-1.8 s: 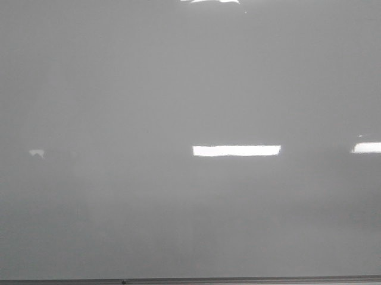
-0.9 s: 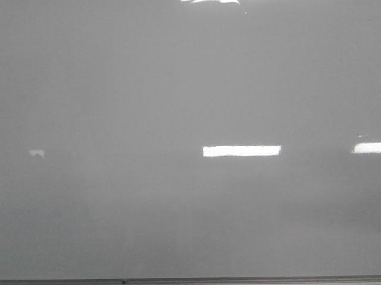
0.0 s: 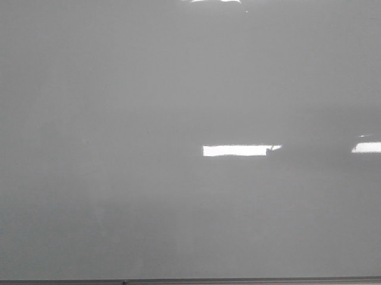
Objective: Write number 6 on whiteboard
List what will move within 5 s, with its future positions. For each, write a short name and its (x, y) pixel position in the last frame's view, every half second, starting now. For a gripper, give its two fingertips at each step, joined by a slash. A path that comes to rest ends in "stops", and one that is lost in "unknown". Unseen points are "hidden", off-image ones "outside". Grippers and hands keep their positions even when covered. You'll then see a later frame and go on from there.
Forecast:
white marker with black tape: hidden hidden hidden hidden hidden hidden hidden hidden (178, 99) (205, 97) (243, 107)
robot's left gripper: outside outside outside outside outside outside outside (39, 93)/(43, 98) (163, 104)/(163, 115) (179, 94)/(179, 104) (179, 98)/(179, 109)
robot's right gripper: outside outside outside outside outside outside outside outside (280, 23)/(292, 15) (221, 72)/(233, 62) (230, 77)/(235, 70)

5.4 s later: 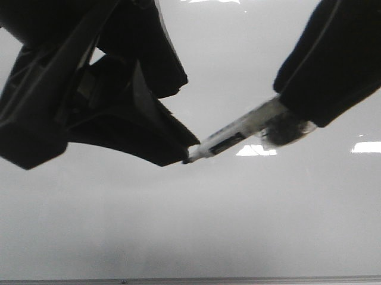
white marker with black tape: (275, 115) (262, 89) (249, 64) (235, 38) (182, 83) (199, 74) (180, 96) (171, 102) (136, 105) (125, 102) (113, 97)
robot's left gripper: (184, 74)/(186, 119) (141, 48)/(141, 49) outside outside outside outside outside (67, 53)/(66, 91) (124, 97)/(122, 127) (124, 103)/(123, 117) (32, 71)/(35, 79)
robot's right gripper: (301, 96)/(302, 88) (342, 70)/(347, 63) (287, 54)/(296, 51) (246, 26)/(257, 23) (193, 75)/(203, 71) (209, 72)/(220, 68) (206, 55)/(214, 49) (190, 102)/(190, 87) (166, 92)/(168, 76) (166, 91)/(169, 74) (359, 65)/(367, 54)

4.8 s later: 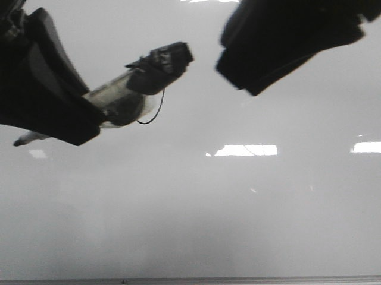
robot's left gripper: (104, 99)/(104, 111) outside outside outside outside outside outside outside outside outside outside
robot's right gripper: (231, 65)/(240, 47) outside outside outside outside outside outside stops

